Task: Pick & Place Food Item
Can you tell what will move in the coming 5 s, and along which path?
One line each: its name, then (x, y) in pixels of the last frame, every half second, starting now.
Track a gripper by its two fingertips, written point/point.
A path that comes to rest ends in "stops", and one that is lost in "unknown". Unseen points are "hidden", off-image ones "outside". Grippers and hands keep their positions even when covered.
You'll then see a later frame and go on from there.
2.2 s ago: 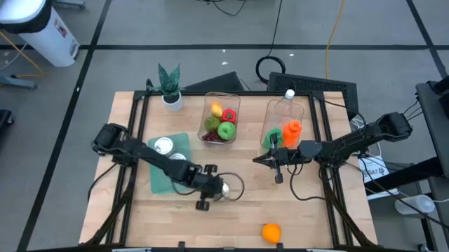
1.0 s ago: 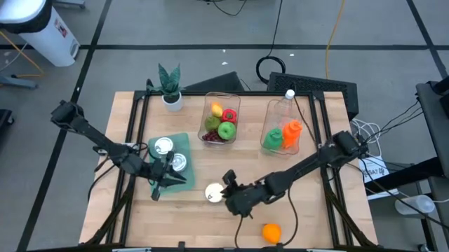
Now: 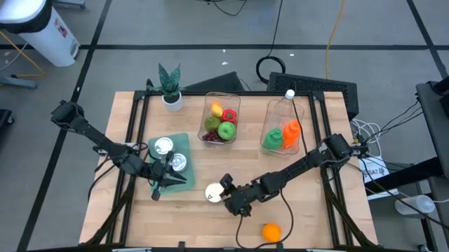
blue-labeled tin can: (215, 193) (216, 187) (218, 181) (218, 179) (218, 180) (218, 179) (218, 179) (218, 179) (218, 180) (208, 176) (187, 166)
robot's left gripper: (186, 180)/(185, 183) (186, 181)/(185, 183) (186, 180)/(186, 183) (187, 178)/(186, 181) (195, 182)/(194, 185) (209, 198)/(204, 210) (213, 180)/(211, 197) (217, 170)/(218, 187) (219, 176)/(219, 184) (213, 175)/(214, 183) (187, 162)/(188, 170)
robot's right gripper: (224, 201)/(220, 196) (224, 199)/(221, 195) (222, 192)/(221, 189) (220, 187)/(220, 187) (218, 188)/(218, 188) (218, 187)/(218, 187) (217, 183)/(217, 183) (216, 183)/(216, 183) (215, 183)/(215, 183) (217, 192)/(216, 190) (230, 197)/(229, 194)

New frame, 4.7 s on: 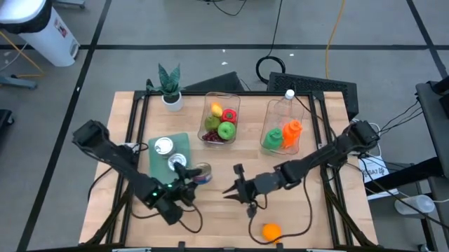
blue-labeled tin can: (202, 174) (177, 162) (177, 159) (177, 156) (177, 156) (177, 160) stops
robot's left gripper: (204, 171)/(205, 179) (176, 158)/(177, 166) (171, 152)/(173, 159) (174, 153)/(176, 160) (175, 152)/(176, 159) (177, 156)/(178, 172) (180, 159)/(180, 175) (176, 187)/(174, 193) (187, 172)/(186, 175) (173, 163)/(172, 166) (175, 158)/(174, 161)
robot's right gripper: (222, 197)/(222, 194) (233, 194)/(232, 191) (237, 188)/(236, 188) stops

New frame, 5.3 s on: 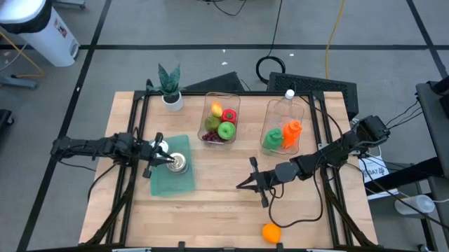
orange: (272, 233) (272, 233) (272, 233) (272, 233) (272, 233) (271, 233) (271, 234) (266, 231) (245, 215) (223, 134) (213, 118)
robot's right gripper: (236, 188)/(236, 187) (236, 188)/(236, 187) (237, 188)/(237, 187) (237, 187)/(237, 187) (253, 196)/(253, 194) (271, 240)/(270, 221) (271, 246)/(273, 226) (271, 244)/(272, 226) (249, 230)/(246, 214) (219, 145)/(222, 129) (208, 126)/(211, 112)

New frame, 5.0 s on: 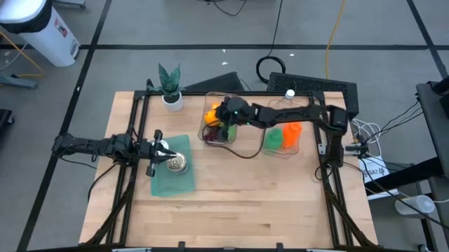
robot's right gripper: (208, 126)/(211, 112) (208, 124)/(213, 108) (218, 116)/(222, 98) (286, 137)/(286, 137) (286, 155)/(286, 155) (279, 156)/(279, 156) (280, 161)/(280, 161) stops

